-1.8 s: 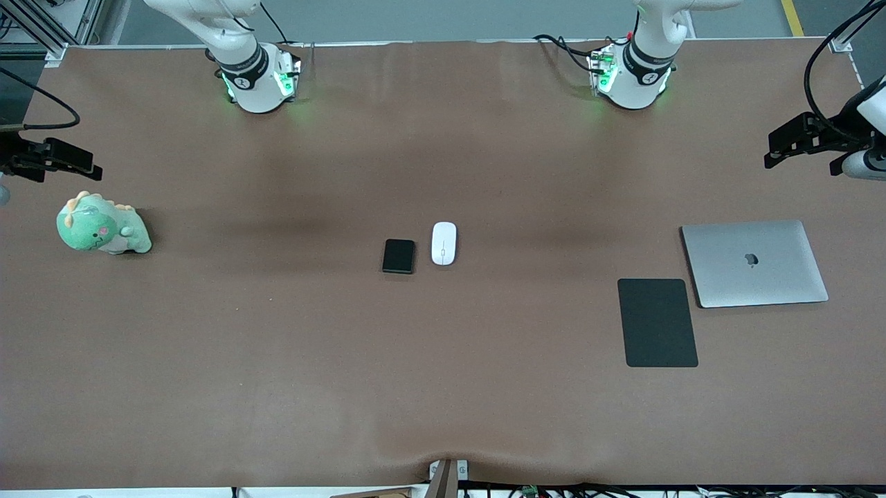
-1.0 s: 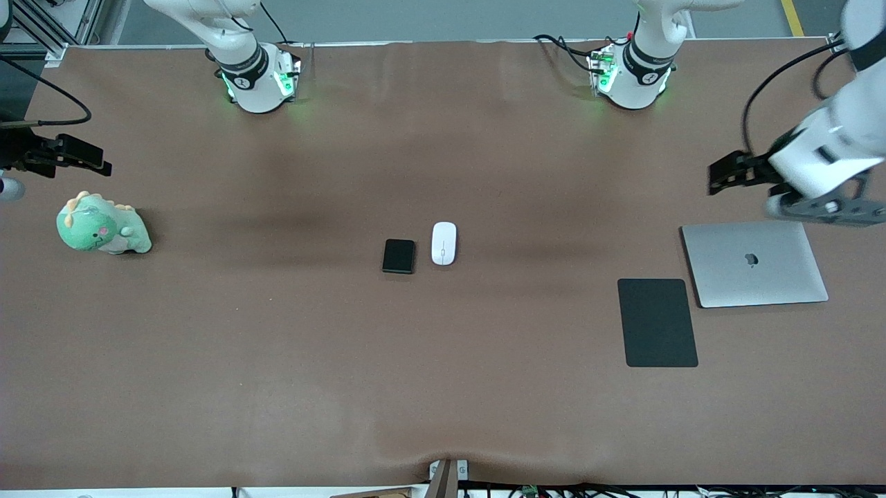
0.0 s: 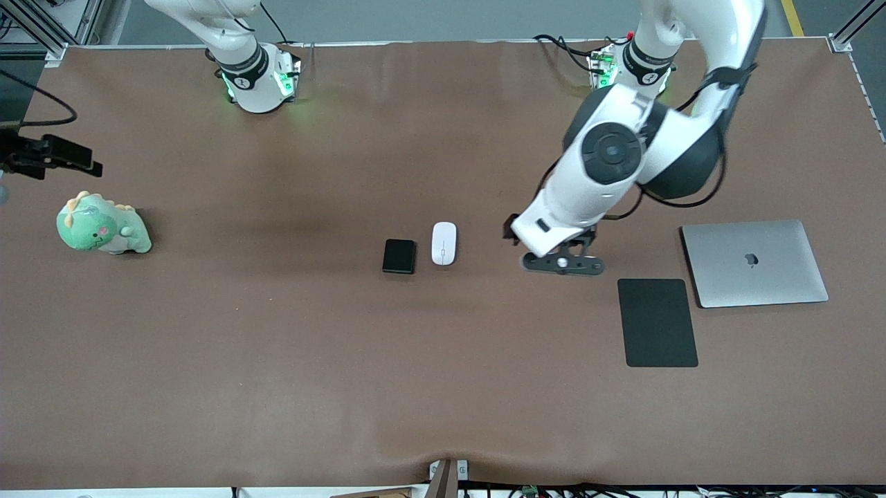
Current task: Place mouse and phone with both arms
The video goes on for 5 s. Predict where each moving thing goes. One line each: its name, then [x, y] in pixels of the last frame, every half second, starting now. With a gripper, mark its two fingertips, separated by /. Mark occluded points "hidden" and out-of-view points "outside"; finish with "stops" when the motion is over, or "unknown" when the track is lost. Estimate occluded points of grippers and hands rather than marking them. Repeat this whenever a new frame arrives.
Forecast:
white computer mouse: [443, 242] hidden hidden [443, 242] [443, 242] hidden hidden hidden [665, 319] [660, 326] [658, 329]
robot's left gripper: [514, 243]/[559, 246] [456, 265]/[497, 267] [432, 264]/[469, 266] [424, 248]/[459, 252] [426, 244]/[459, 247] [443, 245]/[466, 246] [519, 292]/[544, 290] [638, 317]/[664, 315] [651, 331]/[676, 329] [644, 332]/[671, 331] [655, 341]/[695, 339]
robot's right gripper: [47, 175]/[100, 172] [59, 196]/[100, 195] [87, 228]/[124, 228] [126, 251]/[161, 250] [195, 248]/[232, 249] [267, 250]/[303, 255] [321, 252]/[356, 254] [356, 243]/[391, 249] [379, 249]/[413, 254] stops

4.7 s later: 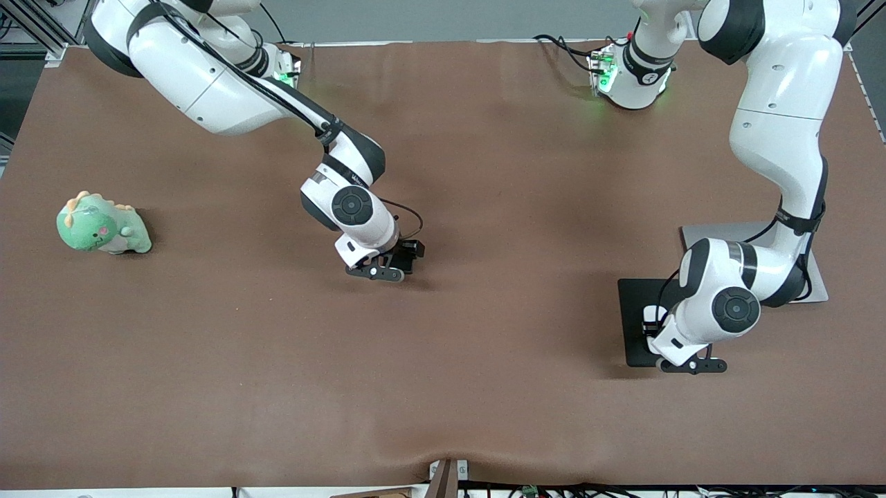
small black phone: [399, 256] [387, 260] [375, 264] [332, 261] [285, 257] [238, 253] [217, 243] [211, 240] stops
robot's left gripper: [643, 334]/[679, 333] [666, 346]/[708, 344] [715, 323]/[763, 322] [722, 279]/[775, 282] [704, 204]/[761, 208] [726, 173]/[788, 175] [738, 152]/[801, 153] [751, 148]/[814, 152] [753, 156]/[814, 162] stops
robot's right gripper: [381, 251]/[414, 255] [383, 253]/[411, 256] [365, 254]/[393, 260] [322, 252]/[352, 258] [260, 248]/[291, 250] [222, 251]/[250, 248] [201, 242]/[228, 239] [192, 240]/[224, 236] [155, 239]/[193, 237] [81, 238]/[129, 235] [65, 211]/[115, 217]

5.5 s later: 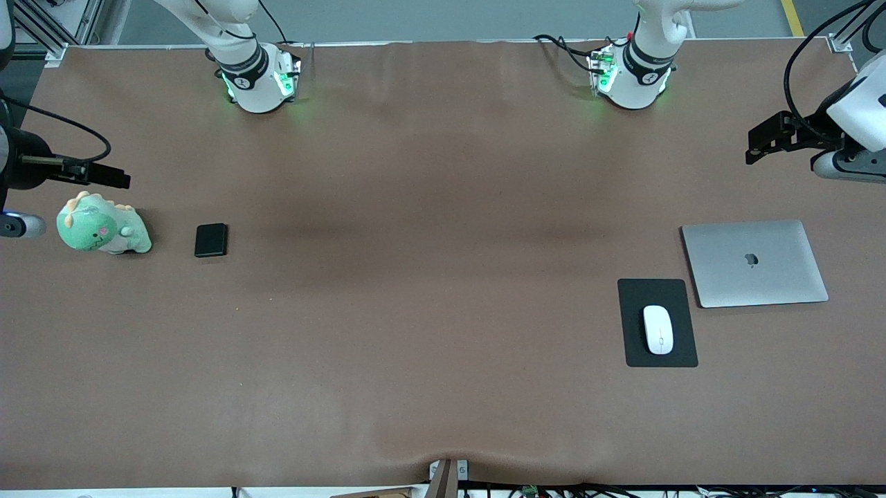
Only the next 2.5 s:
robot's right gripper: [73, 173]/[127, 181] [48, 176]/[99, 178] [54, 147]/[107, 148] [42, 150]/[99, 149] stops

